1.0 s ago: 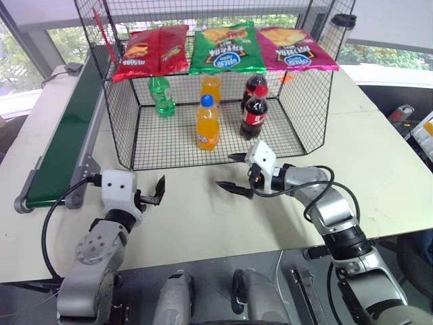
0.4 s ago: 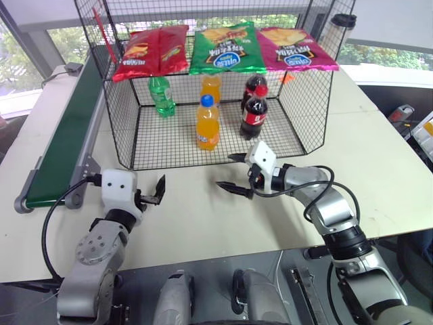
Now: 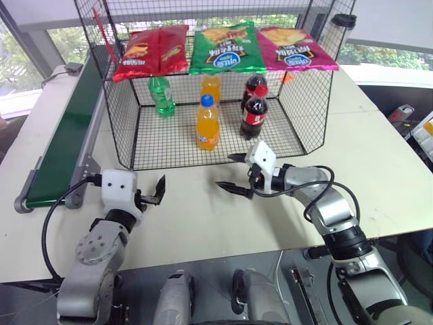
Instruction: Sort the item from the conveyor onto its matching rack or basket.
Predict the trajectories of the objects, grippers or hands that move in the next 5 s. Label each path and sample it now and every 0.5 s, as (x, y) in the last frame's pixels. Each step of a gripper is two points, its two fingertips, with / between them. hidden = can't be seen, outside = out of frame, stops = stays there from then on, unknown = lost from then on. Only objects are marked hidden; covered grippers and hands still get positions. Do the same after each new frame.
green soda bottle with yellow cap: hidden hidden (87, 49) (80, 56) (72, 75) (59, 99) (47, 128) (38, 149) (34, 158) (68, 124) (134, 122)
left gripper: (164, 175)/(120, 176) (165, 175)/(120, 176) (164, 175)/(120, 176) (164, 173)/(120, 175) (164, 170)/(120, 171) (108, 158)/(58, 164) (66, 167)/(20, 173) (61, 162)/(25, 170) (62, 160)/(27, 170) (98, 133)/(59, 138) (154, 134)/(122, 135)
right gripper: (227, 156)/(215, 182) (226, 153)/(214, 178) (223, 150)/(210, 177) (221, 148)/(208, 173) (220, 139)/(206, 165) (220, 141)/(206, 167) (217, 143)/(205, 169) (217, 145)/(205, 173) (217, 147)/(206, 175) (223, 156)/(214, 184) (228, 158)/(219, 185)

